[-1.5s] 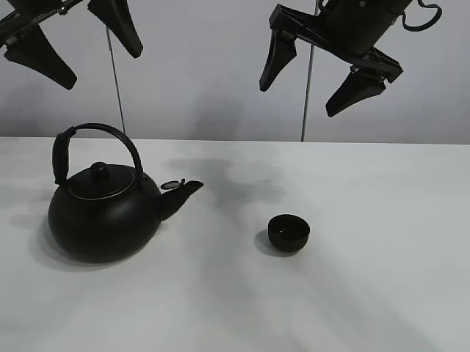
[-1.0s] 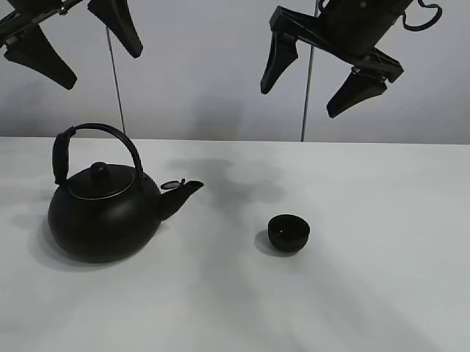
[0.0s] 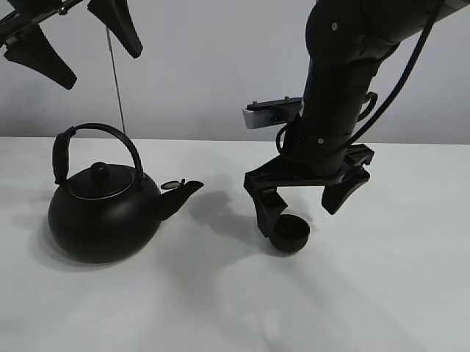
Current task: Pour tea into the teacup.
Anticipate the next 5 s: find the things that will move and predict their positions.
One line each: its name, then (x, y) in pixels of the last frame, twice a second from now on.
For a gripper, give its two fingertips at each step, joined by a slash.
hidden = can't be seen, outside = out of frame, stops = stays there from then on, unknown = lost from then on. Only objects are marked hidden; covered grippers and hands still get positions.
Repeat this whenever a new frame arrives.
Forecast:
small black teacup: (289, 233) (286, 223) (284, 214) (265, 207) (242, 226) (238, 236) stops
right gripper: (267, 235)/(330, 213) (267, 231)/(318, 213) (267, 227)/(305, 213) (249, 224)/(281, 210) (227, 245)/(258, 228) (225, 256)/(254, 237) (224, 259)/(254, 240) (222, 260)/(257, 238) (221, 247)/(270, 216) (295, 168)/(357, 146) outside

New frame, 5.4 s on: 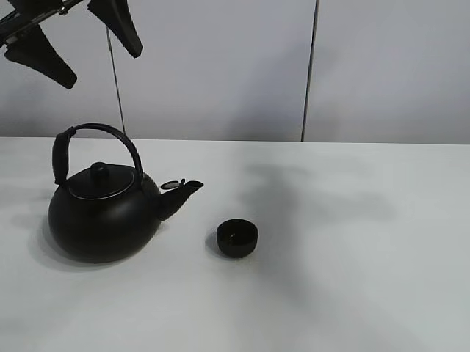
left gripper: (72, 87)/(138, 56) (72, 87)/(138, 56) (72, 87)/(138, 56) (72, 86)/(138, 55) (73, 85)/(139, 54) (64, 81)/(125, 56) (45, 74)/(93, 61) (26, 66)/(60, 66) (20, 74)/(47, 81) (34, 106)/(63, 113) (49, 138)/(78, 144)

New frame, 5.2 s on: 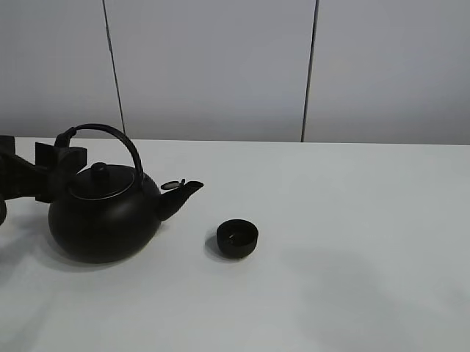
black teapot: (109, 205) (109, 205) (109, 205) (108, 205) (105, 206) (101, 206) (103, 208) (110, 202) (124, 190) (134, 190) (140, 189)
left gripper: (54, 150)/(84, 157) (55, 150)/(82, 158) (64, 152)/(83, 158) (71, 153)/(83, 158) (68, 154)/(79, 158) (66, 155)/(74, 159) (68, 156)/(75, 160) (78, 149)/(85, 152) (95, 135)/(102, 139) (110, 135)/(116, 139) (119, 133)/(125, 137)

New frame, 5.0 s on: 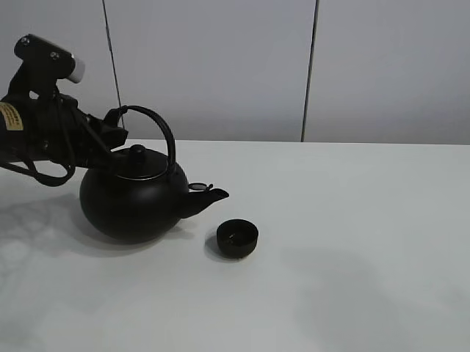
black teapot: (140, 188) (141, 189) (143, 190) (147, 190) (152, 189) (151, 189) (151, 190) (154, 187) (157, 185) (157, 184) (140, 192)
left gripper: (120, 133)/(126, 136) (123, 133)/(129, 137) (127, 132)/(132, 136) (133, 132)/(138, 136) (139, 132)/(145, 135) (140, 132)/(146, 136) (141, 132)/(147, 135) (142, 130)/(147, 134) (142, 129)/(148, 133) (139, 129)/(145, 132) (112, 138)/(119, 142)

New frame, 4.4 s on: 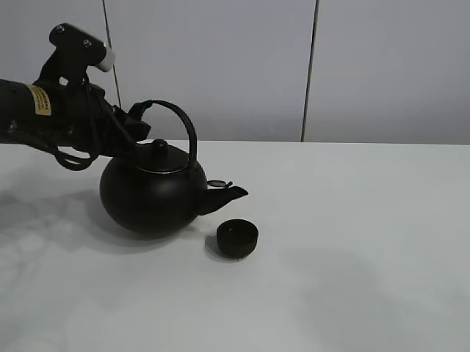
black teapot: (159, 183) (142, 191) (124, 200) (109, 206) stops
left gripper: (142, 128)/(148, 131) (115, 137)/(122, 141) (92, 147)/(99, 151) (76, 150)/(86, 155) (72, 134)/(98, 143) (53, 150)/(103, 165) (43, 136)/(82, 147) outside outside outside outside

